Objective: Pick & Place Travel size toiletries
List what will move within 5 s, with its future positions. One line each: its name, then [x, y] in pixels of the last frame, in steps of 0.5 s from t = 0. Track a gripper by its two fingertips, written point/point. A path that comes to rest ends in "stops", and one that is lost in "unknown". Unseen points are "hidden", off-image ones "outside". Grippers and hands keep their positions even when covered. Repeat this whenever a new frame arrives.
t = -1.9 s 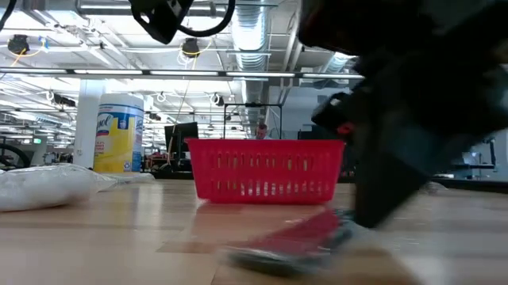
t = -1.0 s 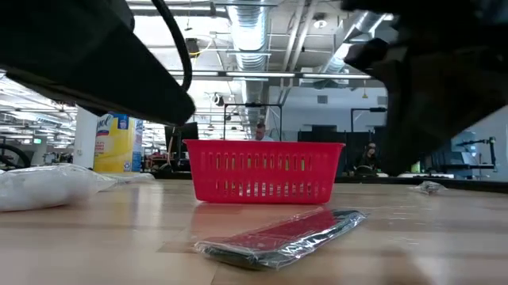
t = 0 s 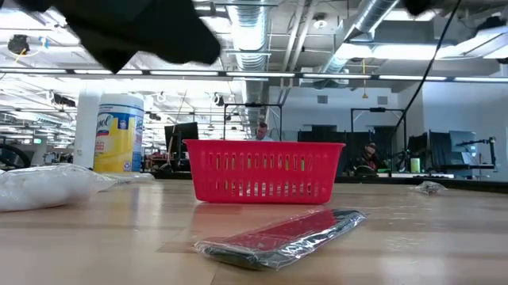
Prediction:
black comb in clear wrapper: [282, 237] [282, 237] [239, 231] [197, 224] [155, 218] [154, 217] [153, 215] [151, 215] [154, 219] [193, 226] [204, 226]
robot's left gripper: [222, 53]/[222, 53] [322, 65]/[322, 65] [238, 212]/[238, 212] [198, 246]/[198, 246] [80, 209]/[80, 209] [190, 140]/[190, 140] [209, 174]/[209, 174] [206, 197]/[206, 197] [219, 213]/[219, 213] [278, 209]/[278, 209] [309, 165]/[309, 165]
robot's right gripper: outside outside [434, 23]/[434, 23] [485, 36]/[485, 36] [484, 37]/[484, 37] [378, 67]/[378, 67] [379, 33]/[379, 33] [412, 46]/[412, 46] [433, 53]/[433, 53] [425, 67]/[425, 67] [421, 69]/[421, 69]

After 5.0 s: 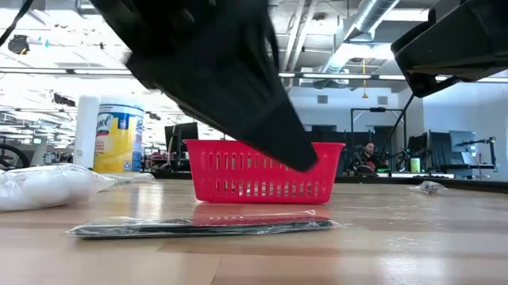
black comb in clear wrapper: [204, 226] [204, 226] [245, 230] [264, 229] [264, 229] [264, 229] [264, 229] [263, 229] [263, 229] [262, 228] [261, 223]
robot's left gripper: [309, 165]/[309, 165] [279, 197]/[279, 197] [314, 219]/[314, 219] [324, 126]/[324, 126] [200, 160]/[200, 160] [171, 176]/[171, 176] [178, 209]/[178, 209] [175, 212]/[175, 212] [167, 218]/[167, 218] [153, 230]/[153, 230] [140, 250]/[140, 250]
robot's right gripper: [421, 69]/[421, 69] [424, 69]/[424, 69] [432, 78]/[432, 78] [432, 77]/[432, 77] [462, 99]/[435, 111] [448, 114]/[397, 141] [443, 129]/[394, 153] [451, 134]/[396, 157] [435, 161]/[392, 174] [428, 162]/[387, 175] [404, 157]/[366, 180]

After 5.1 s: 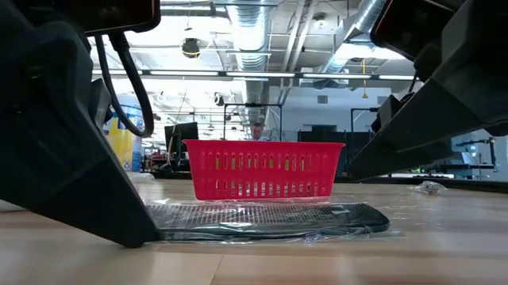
black comb in clear wrapper: [260, 222] [262, 222] [263, 222] [268, 223] [287, 225] [312, 228] [312, 226] [305, 223] [325, 196] [341, 14] [271, 57]
robot's left gripper: [139, 251]/[139, 251] [146, 253]/[146, 253] [146, 255]/[146, 255] [150, 255]/[150, 255] [160, 255]/[160, 255] [163, 254]/[163, 254] [164, 253]/[164, 253] [161, 232]/[161, 232] [167, 30]/[167, 30] [184, 5]/[184, 5] [183, 76]/[183, 76]
robot's right gripper: [399, 156]/[363, 181] [396, 166]/[371, 200] [399, 166]/[378, 207] [402, 166]/[382, 209] [389, 202]/[375, 240] [423, 238]/[370, 283] [402, 271]/outside [383, 280]/[380, 282] [402, 218]/[401, 219] [371, 35]/[371, 36] [294, 67]/[294, 67]

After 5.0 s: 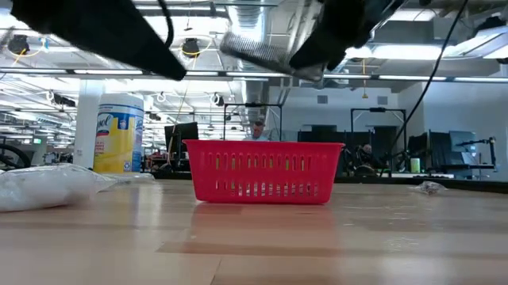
black comb in clear wrapper: [271, 57] [272, 107] [256, 122] [249, 133] [255, 138] [260, 142] hidden hidden hidden hidden hidden
robot's left gripper: [183, 76]/[183, 76] outside outside outside outside outside outside outside outside outside outside
robot's right gripper: [294, 67]/[294, 67] [290, 111]/[290, 111] [264, 133]/[264, 133] [266, 133]/[266, 133] [275, 141]/[275, 141] [278, 143]/[278, 143] [279, 144]/[279, 143] [278, 143]/[278, 143] [270, 136]/[270, 136] [253, 108]/[252, 108] [254, 97]/[254, 97]

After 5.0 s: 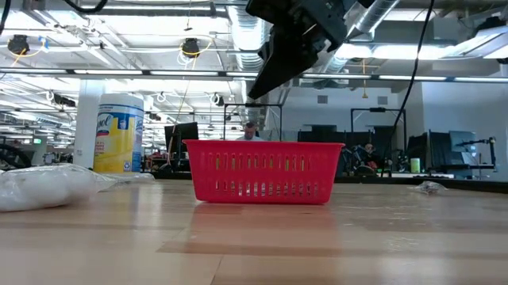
black comb in clear wrapper: [105, 181] [105, 181] [105, 181] [105, 181] [105, 181] [105, 181] [105, 181] [114, 183] [153, 189] [158, 197] [143, 206]
robot's left gripper: outside outside [164, 60]/[164, 60] [149, 100]/[149, 100] [116, 133]/[116, 133] [109, 143]/[109, 143] [102, 158]/[102, 158] [107, 191]/[107, 191] [144, 193]/[144, 193] [147, 207]/[147, 207] [138, 219]/[138, 219]
robot's right gripper: [254, 97]/[254, 97] [288, 101]/[287, 101] [356, 113]/[354, 113] [473, 89]/[468, 90] outside outside outside stops

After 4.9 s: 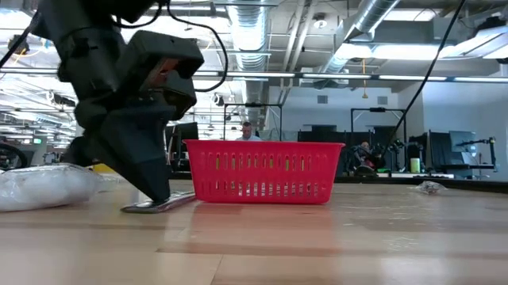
black comb in clear wrapper: [161, 203] [70, 218] [68, 217] [83, 219] [90, 222] [97, 224] [101, 225] [104, 226] [112, 230] [119, 233] [123, 235]
robot's left gripper: [146, 220]/[146, 220] [47, 226]/[47, 226] [22, 227]/[22, 227] [119, 156]/[119, 156] [142, 185]/[142, 185] [143, 215]/[143, 215] [217, 155]/[217, 155] [188, 211]/[188, 211] [241, 196]/[241, 196] [167, 174]/[167, 174] [4, 230]/[4, 230]

